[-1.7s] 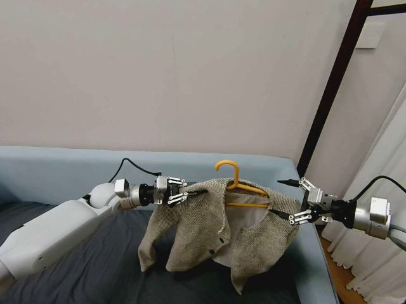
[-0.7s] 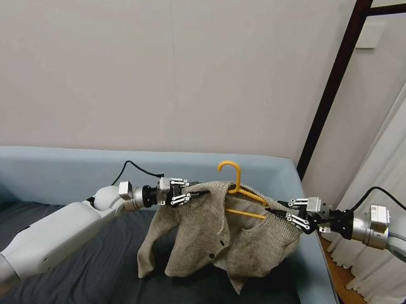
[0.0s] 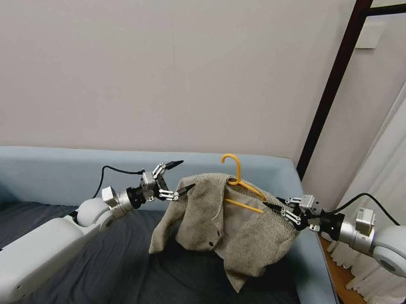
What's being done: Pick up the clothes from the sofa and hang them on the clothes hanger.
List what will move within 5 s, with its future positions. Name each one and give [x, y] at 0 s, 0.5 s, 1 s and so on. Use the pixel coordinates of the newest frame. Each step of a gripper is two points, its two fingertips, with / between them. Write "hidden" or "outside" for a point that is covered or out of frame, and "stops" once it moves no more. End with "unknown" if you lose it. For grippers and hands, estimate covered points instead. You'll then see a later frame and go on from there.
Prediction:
beige knit jacket: [227, 227] [233, 215] [231, 213] [230, 215] [235, 215] [238, 219] [239, 220] [238, 222] [242, 222] [239, 220] [235, 218]
yellow plastic hanger: [236, 190] [238, 176] [234, 172] [232, 174] [232, 174] [234, 176] [233, 177] [235, 177] [233, 178] stops
robot's left gripper: [180, 163]/[192, 185] [177, 171]/[196, 189] [196, 183]/[217, 196] [205, 178]/[221, 187] [208, 178]/[212, 180] [205, 164]/[205, 164] [200, 152]/[200, 152] [204, 166]/[204, 166] [200, 154]/[200, 154] [195, 138]/[195, 138] [197, 153]/[197, 153]
robot's right gripper: [267, 199]/[266, 201] [265, 186]/[263, 187] [257, 188]/[255, 190] [257, 191]/[255, 192] [257, 190]/[255, 191] [262, 194]/[260, 196] [256, 196]/[254, 197] [263, 193]/[261, 194] [257, 197]/[255, 199] [255, 199]/[253, 201] [257, 194]/[255, 196]

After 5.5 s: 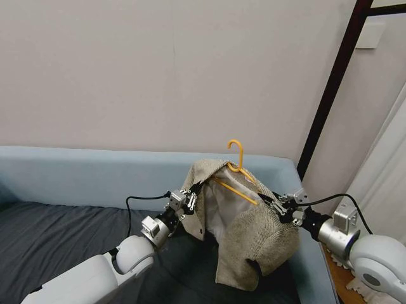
beige knit jacket: [241, 221] [241, 220] [252, 215] [264, 209] [283, 209] [320, 209] [376, 205] [388, 177] [363, 156] [356, 124] [349, 121]
yellow plastic hanger: [237, 177] [237, 175] [249, 163] [262, 151] [285, 146] [336, 141] [404, 143] [404, 115] [383, 87] [385, 53] [378, 42]
robot's left gripper: [202, 183]/[202, 183] [203, 186]/[203, 186] [173, 183]/[185, 187] [135, 223]/[163, 222] [105, 263]/[139, 259] stops
robot's right gripper: [263, 192]/[261, 193] [263, 191]/[261, 192] [263, 185]/[261, 187] [279, 169]/[276, 170] [302, 163]/[299, 164] [361, 161]/[357, 161] outside outside [399, 104]/[395, 104] [401, 68]/[397, 70] [389, 50]/[385, 51]

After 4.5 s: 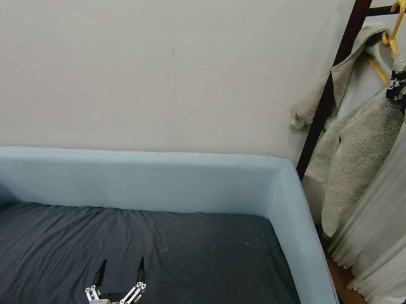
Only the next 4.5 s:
beige knit jacket: [356, 124] [349, 121] [344, 120] [342, 121] [340, 122] [331, 121] [344, 110] [348, 105] [341, 105] [347, 101]
yellow plastic hanger: [385, 53] [378, 42] [374, 36] [375, 37] [375, 38] [374, 41] [372, 51] [370, 53] [365, 51] [367, 53]
robot's right gripper: [401, 68]/[397, 70] [389, 50]/[385, 51] [386, 45]/[382, 45] [383, 49]/[379, 49] [373, 57]/[368, 57] [374, 33]/[348, 34] [321, 76]/[292, 76] [303, 156]/[278, 160] [352, 229]/[317, 229] [356, 245]/[319, 244]

